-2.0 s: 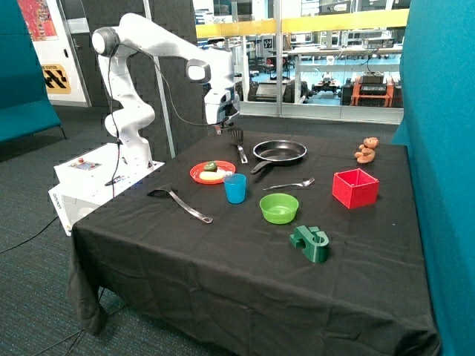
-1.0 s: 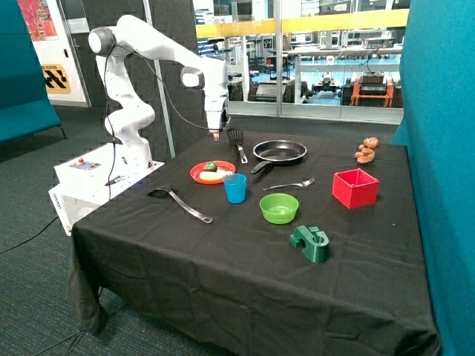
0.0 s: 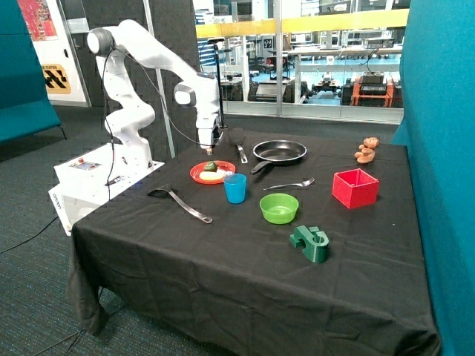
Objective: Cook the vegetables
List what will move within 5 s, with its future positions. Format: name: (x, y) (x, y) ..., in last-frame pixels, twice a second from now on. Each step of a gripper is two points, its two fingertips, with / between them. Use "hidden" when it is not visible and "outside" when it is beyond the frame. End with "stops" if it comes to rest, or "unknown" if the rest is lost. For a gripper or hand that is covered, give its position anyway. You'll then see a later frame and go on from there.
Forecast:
green toy vegetable: (211, 168) (211, 168) (211, 168) (211, 168) (211, 168) (211, 168) (211, 168) (213, 159) (222, 147) (236, 138) (251, 134)
gripper: (211, 154)/(214, 148) (209, 158)/(212, 152) (207, 164)/(211, 157) (209, 167)/(212, 161) (210, 169)/(213, 163) (210, 170)/(213, 164) (211, 169)/(213, 165) (213, 163)/(215, 158) (222, 147)/(222, 143) (239, 138)/(237, 135) (255, 136)/(252, 133)

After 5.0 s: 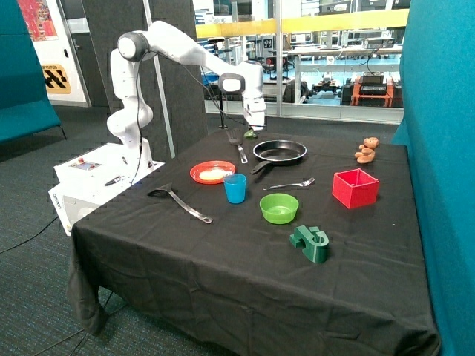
green toy vegetable: (251, 134) (264, 137) (274, 143) (277, 145) (279, 145) (279, 147) (284, 153) stops
gripper: (255, 136)/(252, 133) (269, 139)/(267, 136) (279, 145)/(277, 141) (283, 146)/(282, 142) (284, 147)/(282, 143) (283, 148)/(282, 144) (283, 148)/(282, 144) (281, 147)/(280, 143) (276, 143)/(275, 139) (270, 139)/(269, 135) (257, 139)/(257, 133)

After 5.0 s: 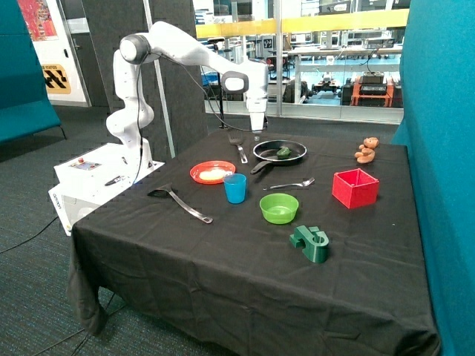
gripper: (257, 139)/(257, 133) (239, 139)/(241, 133) (219, 141)/(222, 136) (207, 146)/(210, 141) (200, 153)/(202, 150) (201, 164)/(204, 160) (206, 168)/(211, 162) (207, 173)/(213, 166) (208, 176)/(213, 170) (210, 177)/(214, 172) (211, 178)/(214, 174)

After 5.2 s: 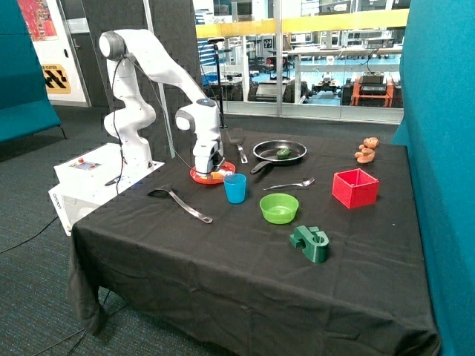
yellow toy corn: (211, 176) (211, 175) (210, 175) (210, 174) (218, 160) (226, 146) (237, 142) (249, 140) (261, 138) (268, 143) (269, 145)
gripper: (211, 178)/(214, 174) (213, 179)/(216, 175) (213, 179)/(216, 176) (212, 177)/(215, 173) (216, 166)/(218, 163) (229, 149)/(229, 146) (239, 139)/(237, 137) (254, 136)/(252, 133) (269, 140)/(267, 138) (275, 147)/(274, 144) (276, 148)/(275, 145)

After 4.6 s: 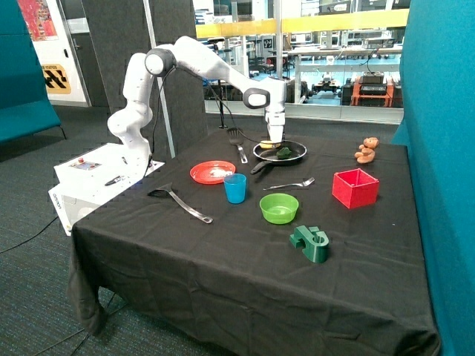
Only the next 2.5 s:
gripper: (275, 147)/(274, 145) (276, 148)/(275, 145) (274, 149)/(272, 144) (272, 149)/(270, 144) (267, 144)/(265, 139) (261, 139)/(259, 134)

